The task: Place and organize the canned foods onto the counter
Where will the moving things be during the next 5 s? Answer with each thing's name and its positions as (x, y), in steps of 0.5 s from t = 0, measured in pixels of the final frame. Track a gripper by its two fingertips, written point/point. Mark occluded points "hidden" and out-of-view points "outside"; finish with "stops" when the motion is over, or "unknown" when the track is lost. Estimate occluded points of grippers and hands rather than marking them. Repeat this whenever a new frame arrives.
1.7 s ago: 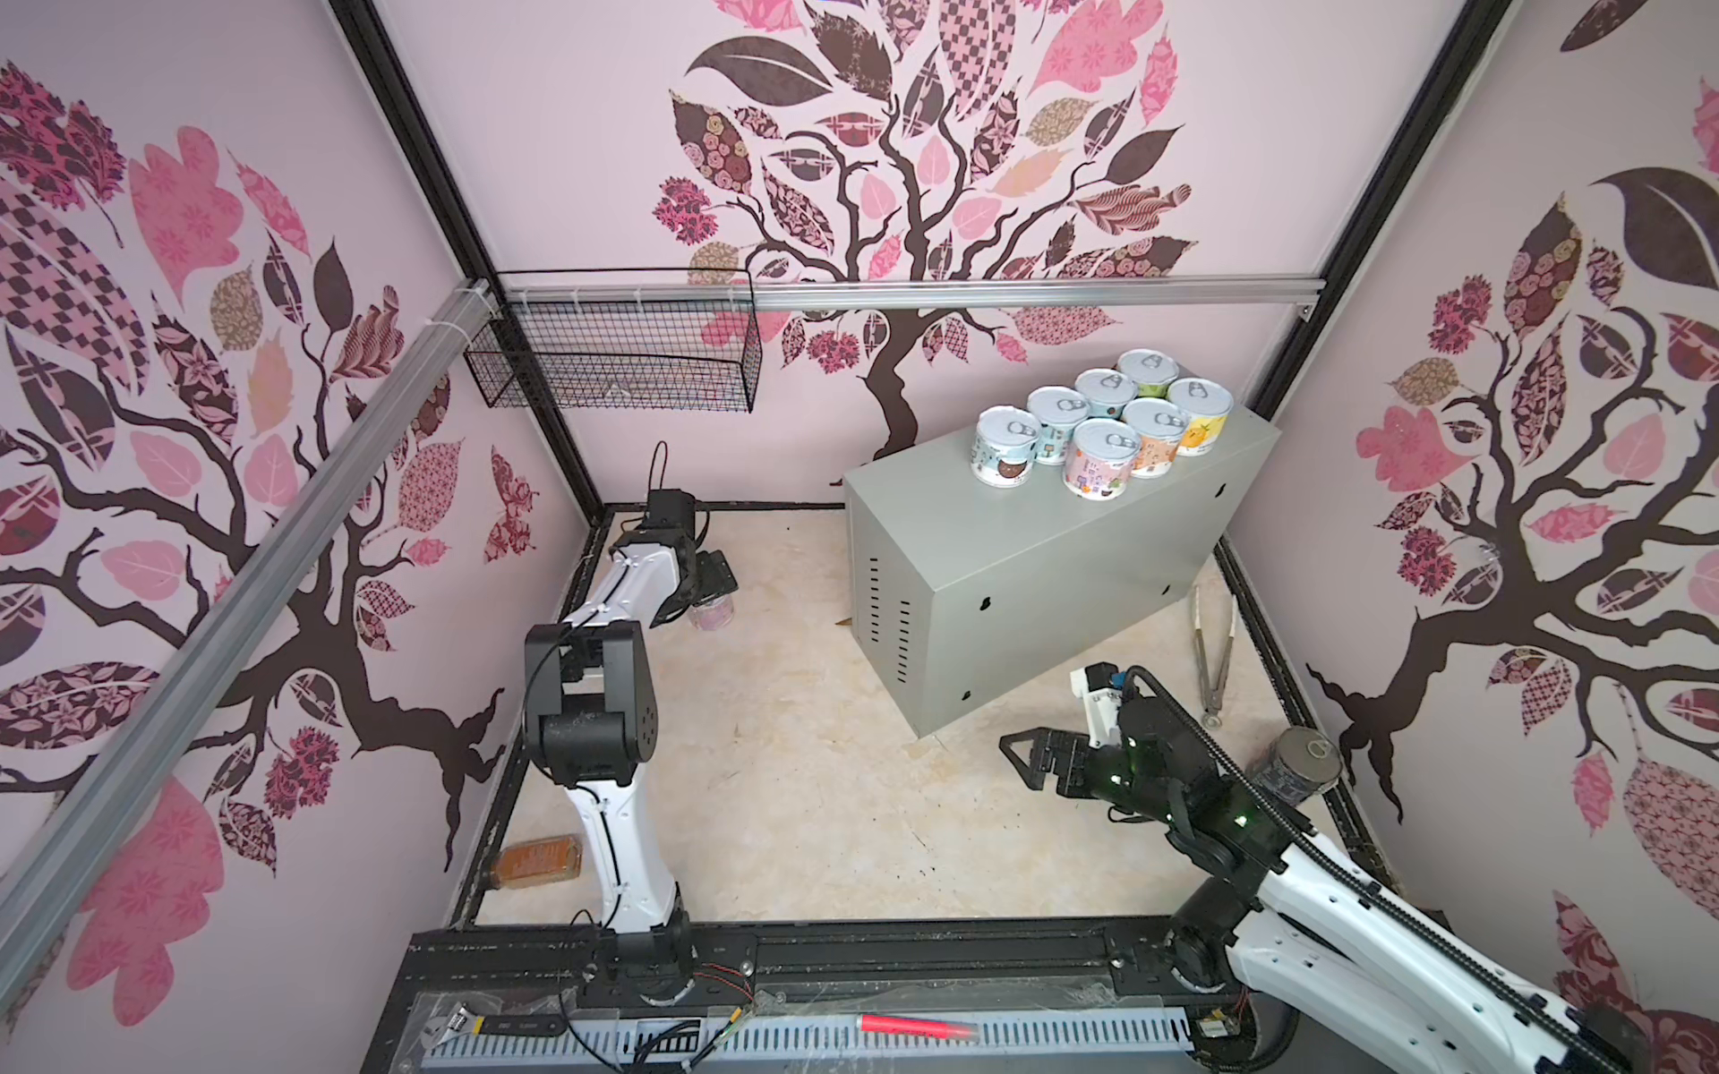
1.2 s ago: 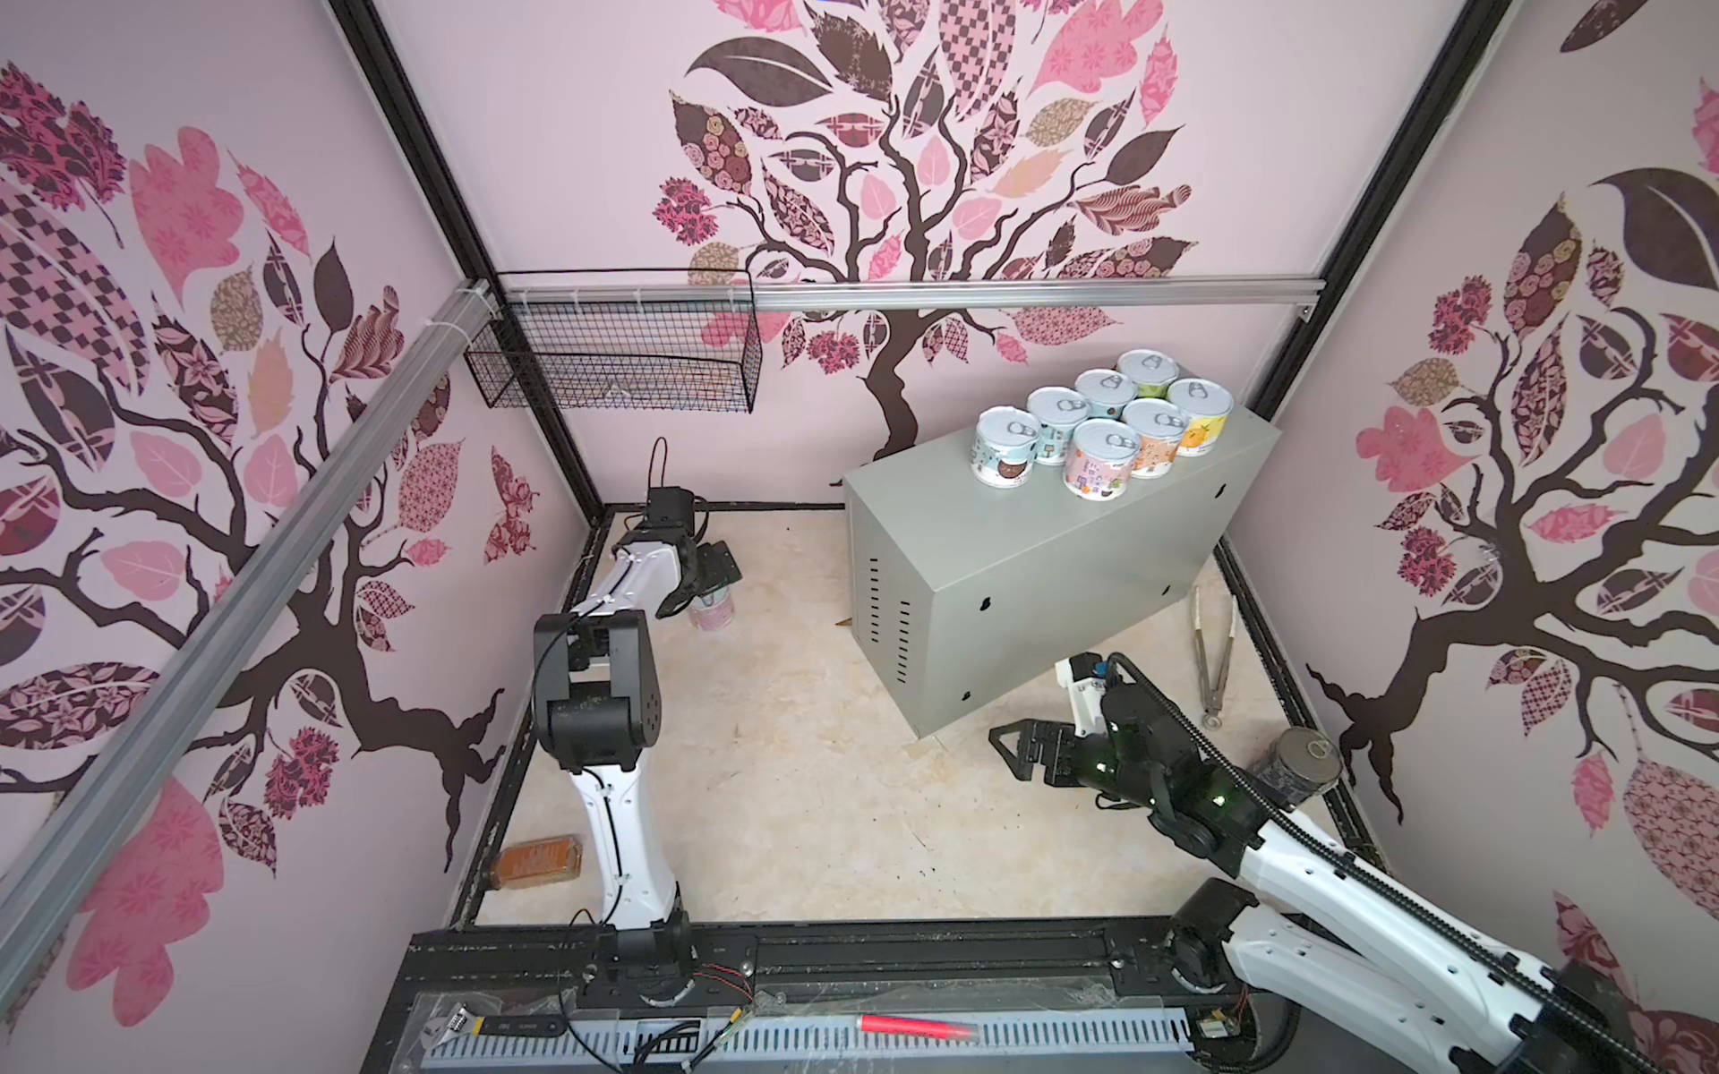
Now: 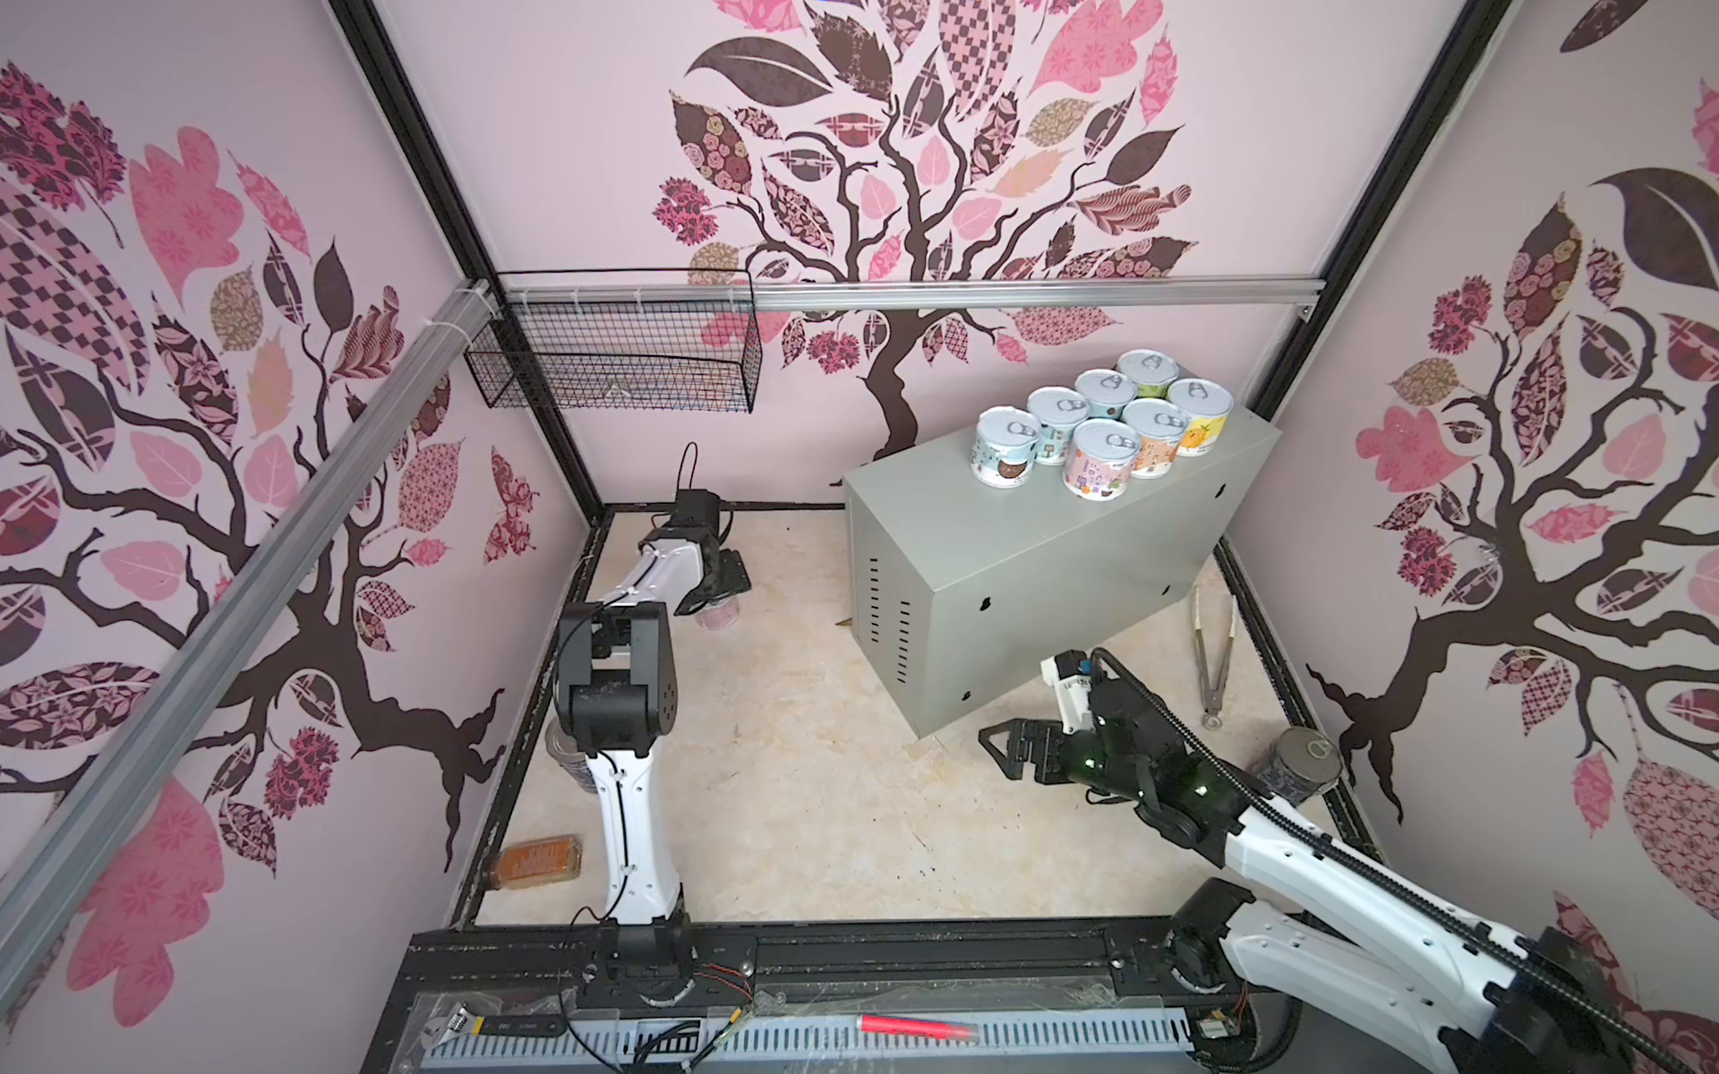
small pink can: (717, 607) (720, 601) (720, 587) (742, 567) (807, 541) hidden hidden hidden hidden hidden (948, 526)
robot's left gripper: (685, 596)/(730, 580) (694, 598)/(734, 585) (690, 580)/(735, 568) (702, 555)/(753, 543) (767, 507)/(827, 507) (844, 520)/(907, 535) (886, 520)/(950, 542) (895, 506)/(956, 522) (910, 497)/(969, 510) (920, 481)/(992, 496) (893, 462)/(961, 478)
robot's right gripper: (979, 737)/(1029, 736) (983, 737)/(1032, 735) (994, 742)/(1043, 739) (1009, 744)/(1059, 739) (1019, 753)/(1071, 747) (1018, 755)/(1070, 750) (1016, 761)/(1067, 756) (1012, 765)/(1062, 760) stops

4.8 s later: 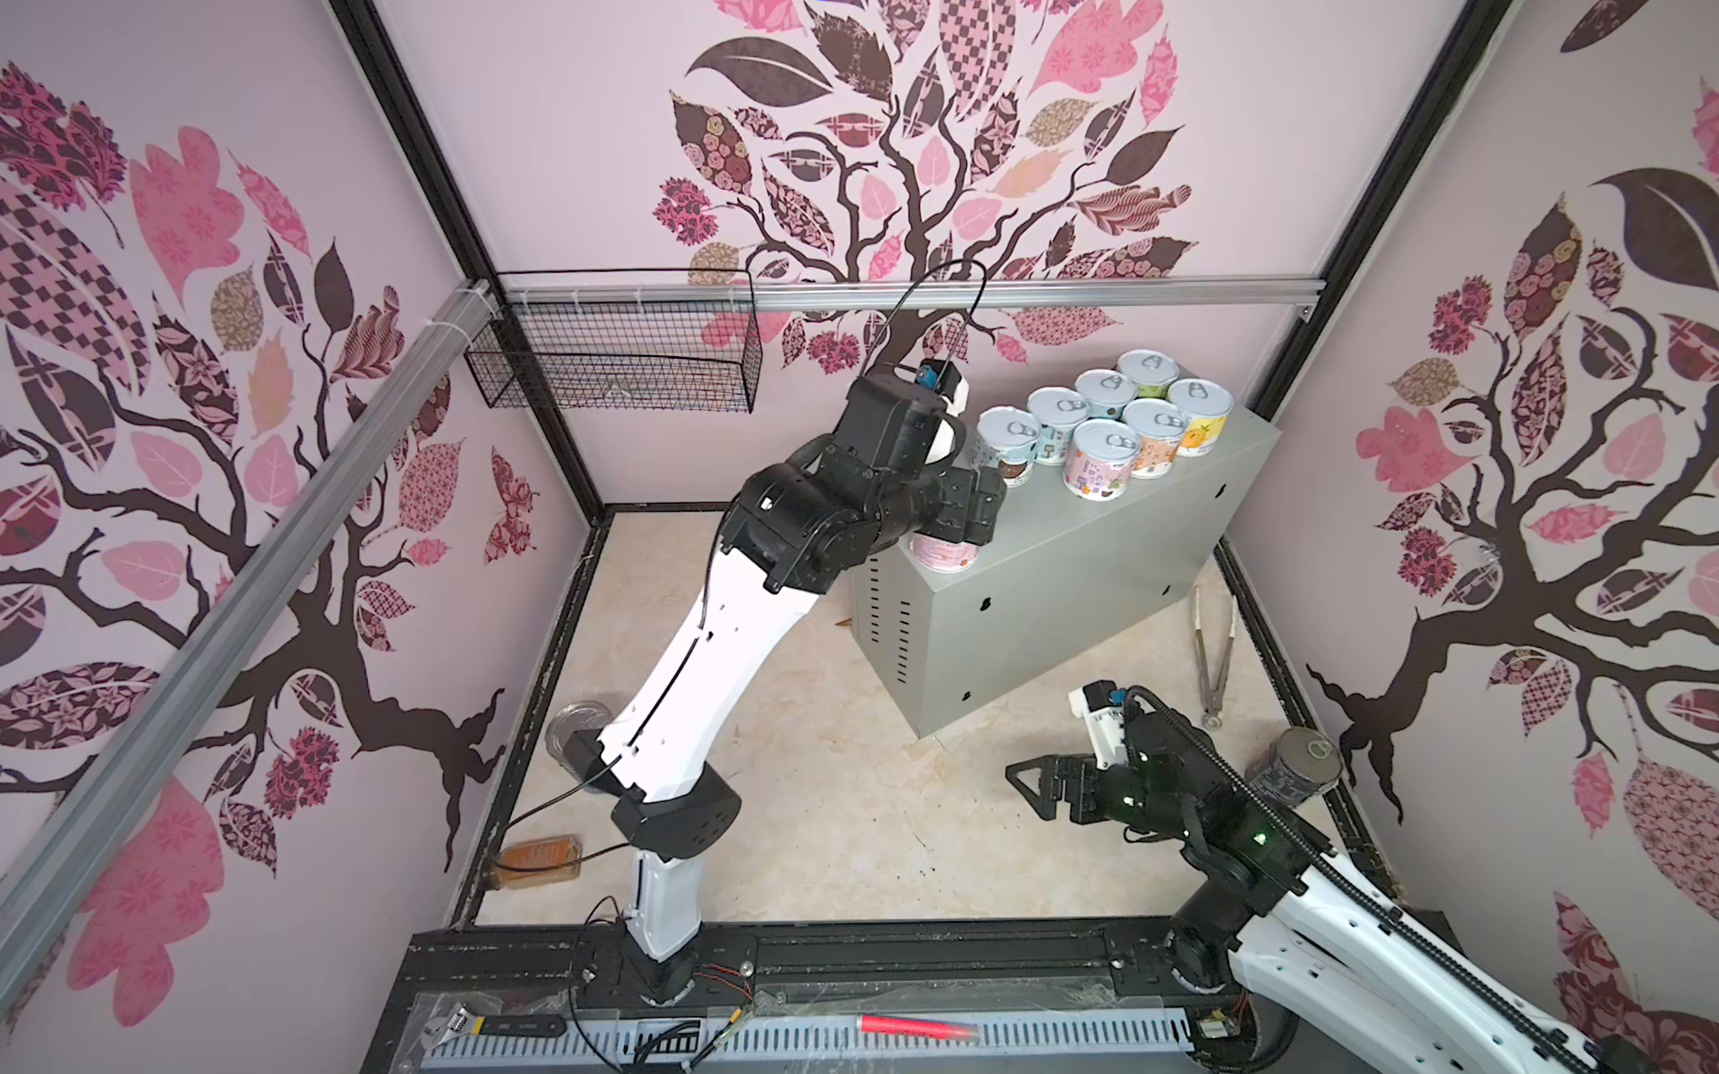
small pink can: (943, 532) (948, 526) (949, 525) (955, 520) (965, 511) (972, 507) (988, 503) (1016, 494) (1034, 487) (1049, 481) (1050, 481)
robot's left gripper: (918, 469)/(994, 487) (855, 499)/(890, 508) (884, 534)/(907, 539) (925, 542)/(945, 547) (933, 534)/(970, 545) (929, 514)/(975, 535) (950, 506)/(995, 532) (976, 505)/(1016, 528) (996, 494)/(1033, 513) stops
robot's right gripper: (1006, 774)/(1054, 769) (1012, 738)/(1061, 732) (1021, 677)/(1073, 670) (1034, 652)/(1091, 649) (1043, 649)/(1104, 642) (1043, 651)/(1105, 642) (1049, 643)/(1113, 632) (1054, 643)/(1121, 632) (1059, 650)/(1127, 639) stops

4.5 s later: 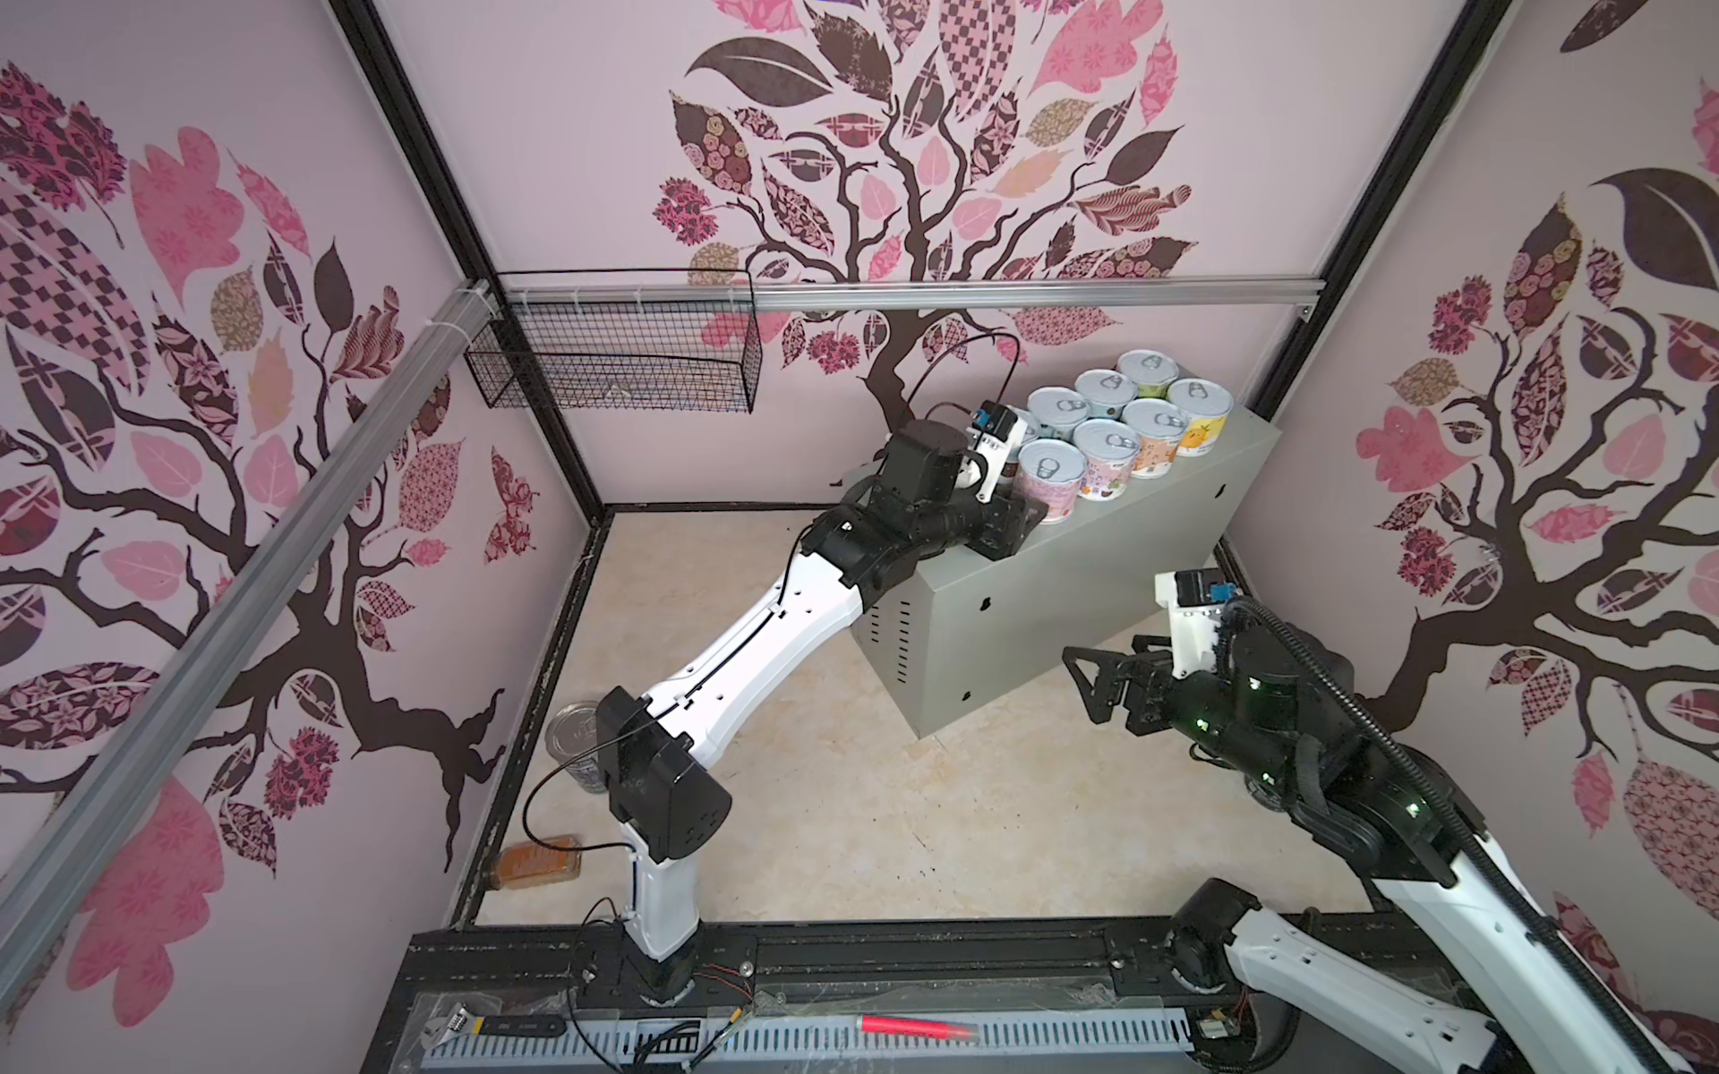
robot's left gripper: (1005, 489)/(1039, 505) (996, 483)/(1040, 503) (891, 486)/(966, 512) (802, 633)/(876, 648) (761, 711)/(836, 723) (765, 740)/(837, 753) (779, 741)/(848, 755) stops
robot's right gripper: (1063, 653)/(1131, 641) (1068, 654)/(1136, 643) (1086, 658)/(1160, 658) (1112, 693)/(1191, 714) (1175, 690)/(1252, 735) (1255, 690)/(1323, 754) (1301, 701)/(1362, 771) (1281, 713)/(1338, 780) (1283, 715)/(1340, 781) (1285, 725)/(1340, 791) (1272, 737)/(1322, 795)

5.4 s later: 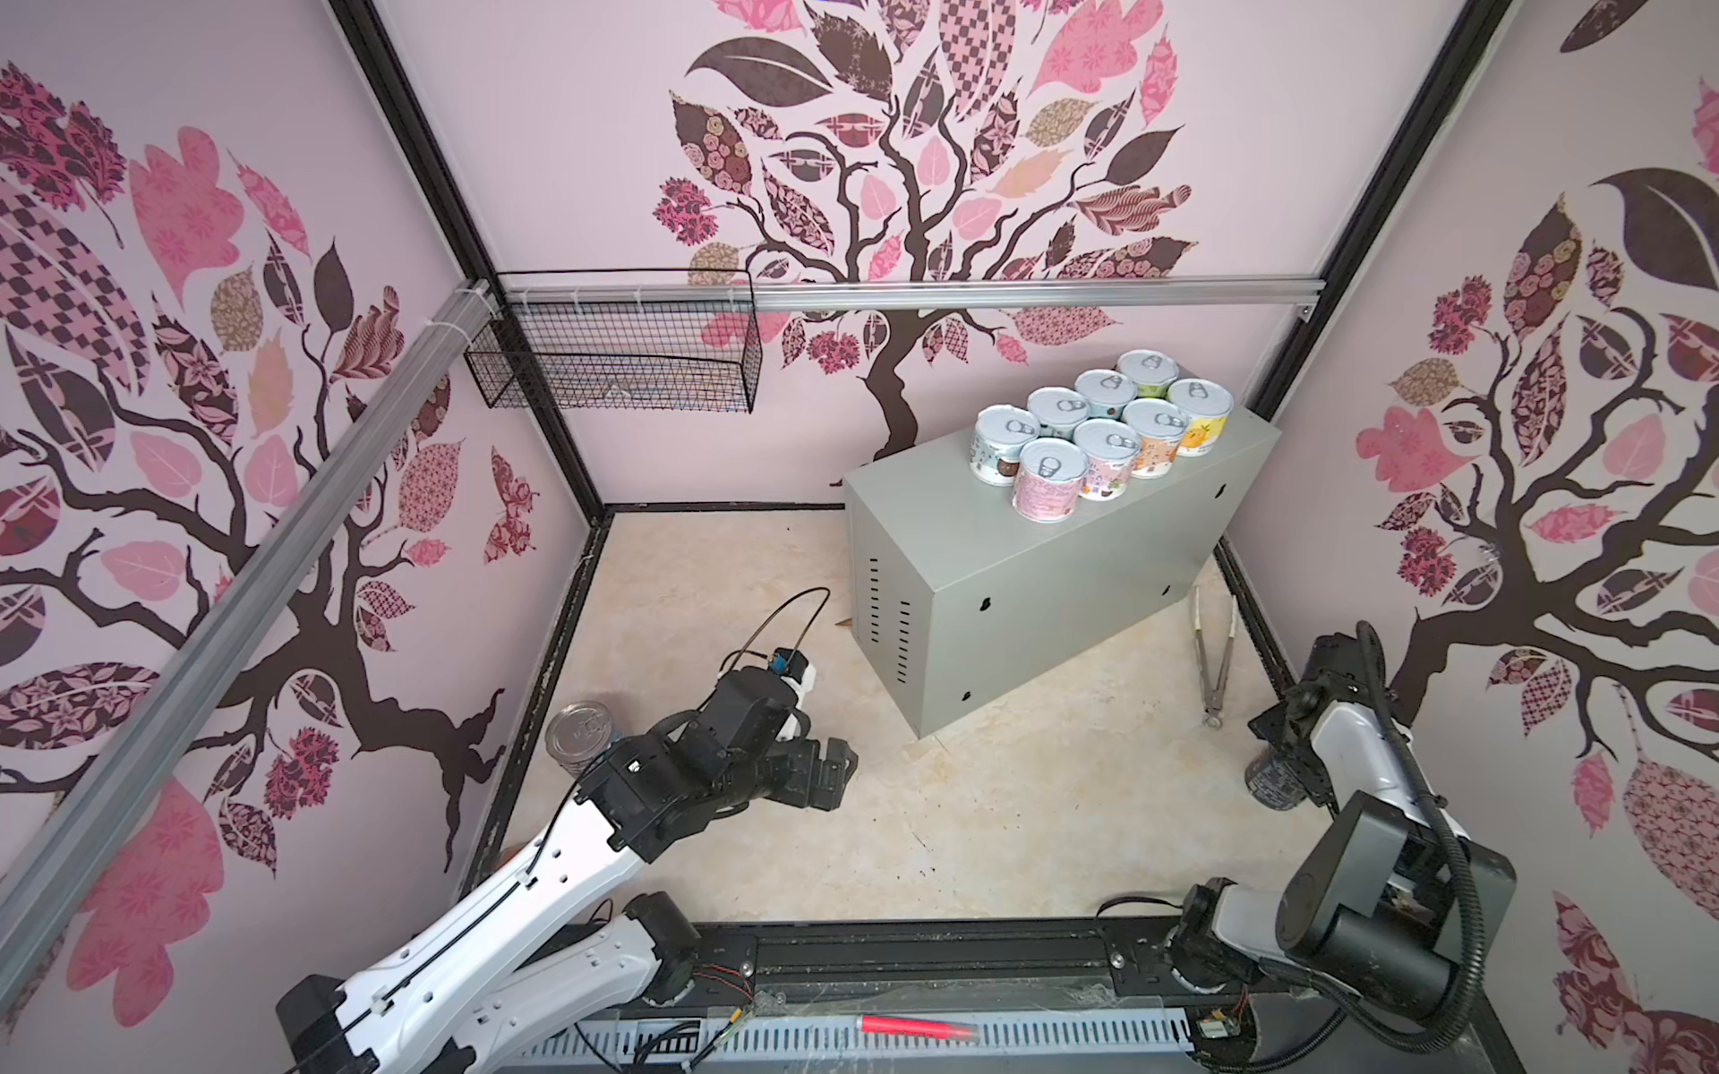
large dark blue can: (1289, 771) (1272, 758) (1222, 726) (1160, 687) (1104, 652) (1029, 744) (1013, 755) (996, 767) (980, 779) stops
robot's left gripper: (786, 746)/(854, 764) (784, 745)/(854, 763) (771, 736)/(842, 753) (762, 734)/(833, 749) (760, 733)/(832, 748) (755, 731)/(827, 744) stops
robot's right gripper: (1279, 739)/(1321, 788) (1264, 732)/(1308, 780) (1216, 706)/(1261, 749) (1148, 664)/(1198, 691) (1085, 638)/(1142, 642) (1006, 734)/(1060, 715) (988, 794)/(1036, 772) (956, 780)/(1001, 756) (949, 783)/(1006, 751) (971, 817)/(1024, 779) (956, 810)/(1008, 769)

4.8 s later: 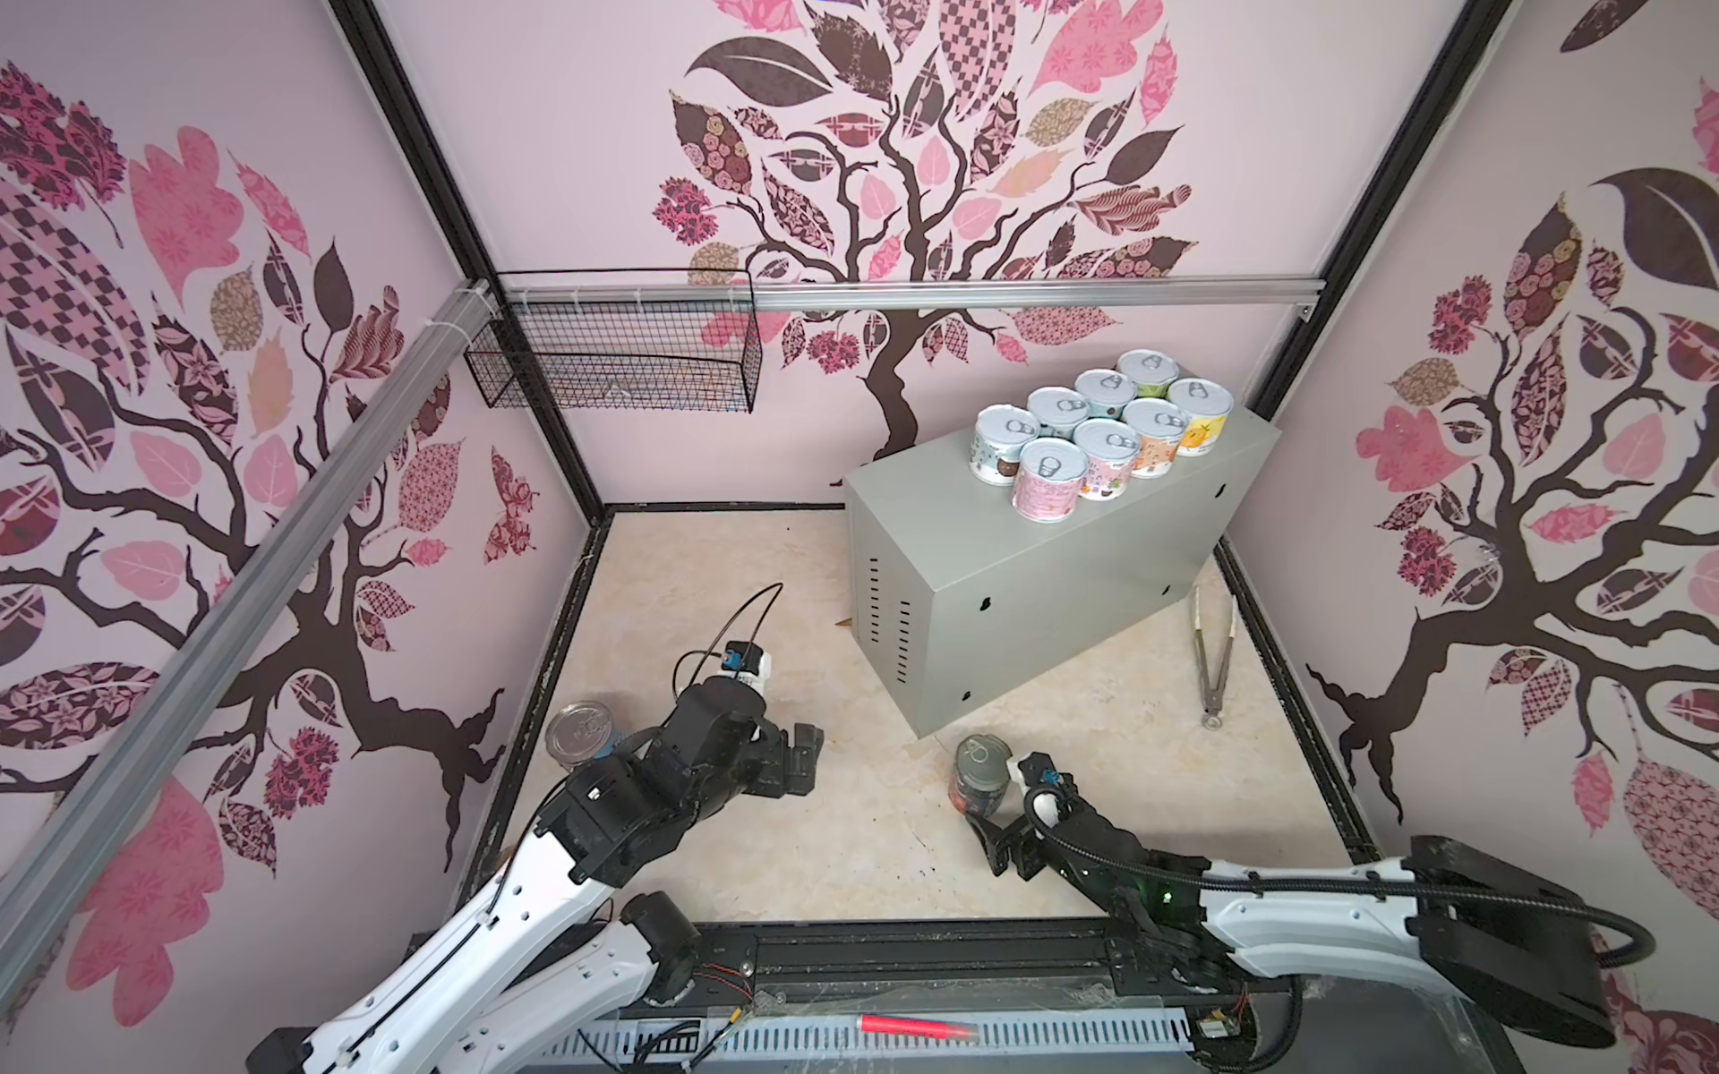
large dark blue can: (980, 776) (980, 773) (977, 768) (980, 765) (1010, 748) (1042, 730) (1041, 686) (990, 601) (944, 509) (918, 449) (916, 446)
robot's left gripper: (747, 728)/(821, 738) (746, 728)/(820, 737) (748, 729)/(821, 737) (749, 730)/(822, 737) (743, 726)/(817, 733) (742, 726)/(816, 734) (740, 680)/(819, 695) (737, 652)/(818, 674) (735, 658)/(815, 682) (740, 669)/(818, 694) (743, 670)/(821, 696)
robot's right gripper: (967, 815)/(1019, 775) (945, 801)/(999, 763) (939, 777)/(993, 746) (948, 775)/(991, 749) (966, 770)/(1011, 743) (998, 765)/(1043, 737) (1015, 723)/(1063, 683) (965, 644)/(1019, 601) (908, 507)/(969, 480) (887, 477)/(943, 457) (888, 465)/(944, 447)

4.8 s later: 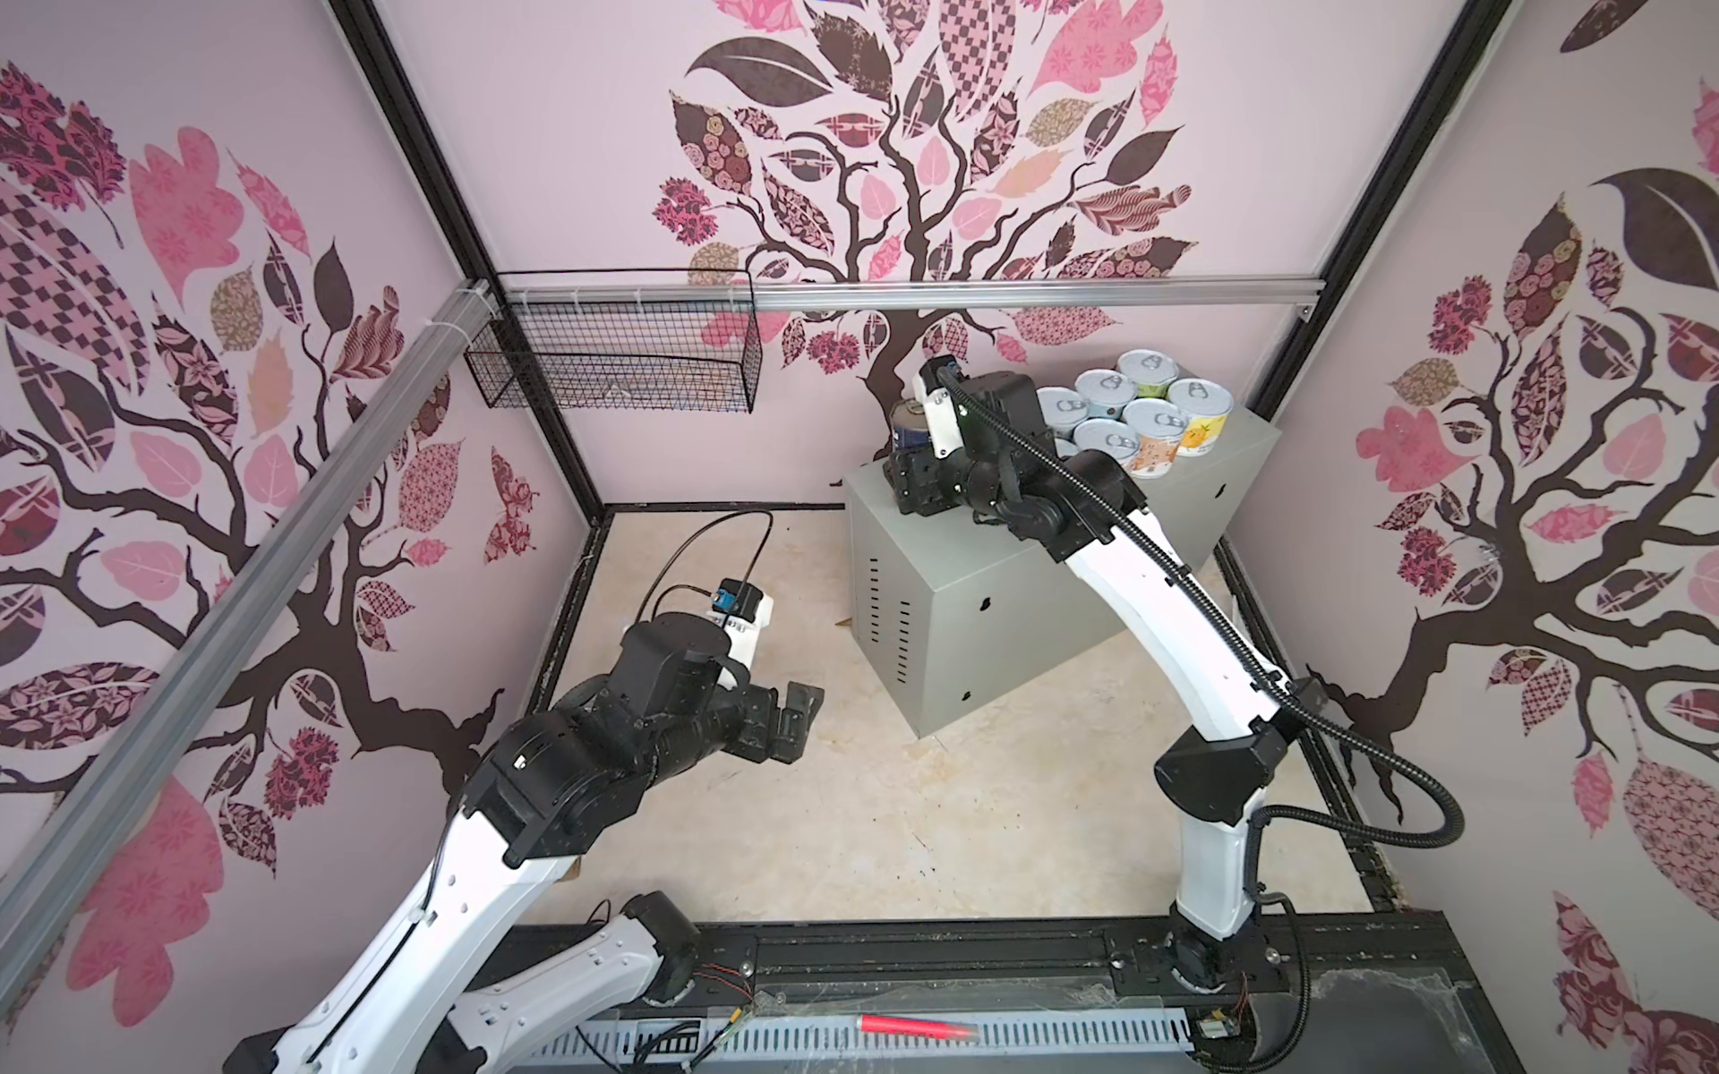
robot's left gripper: (743, 671)/(820, 697) (743, 669)/(820, 694) (724, 630)/(807, 651) (743, 528)/(792, 529) (784, 467)/(824, 466) (822, 452)/(858, 452) (844, 433)/(879, 433) (882, 440)/(913, 443) (872, 443)/(910, 447) (716, 466)/(798, 450) (577, 682)/(650, 629)
robot's right gripper: (889, 466)/(944, 449) (880, 461)/(942, 442) (884, 448)/(957, 424) (943, 426)/(1023, 402) (1057, 514)/(1135, 490) (1085, 565)/(1158, 535) (1087, 598)/(1159, 563) (1083, 608)/(1156, 572) (1085, 605)/(1159, 569) (1068, 618)/(1131, 574) (896, 799)/(943, 728)

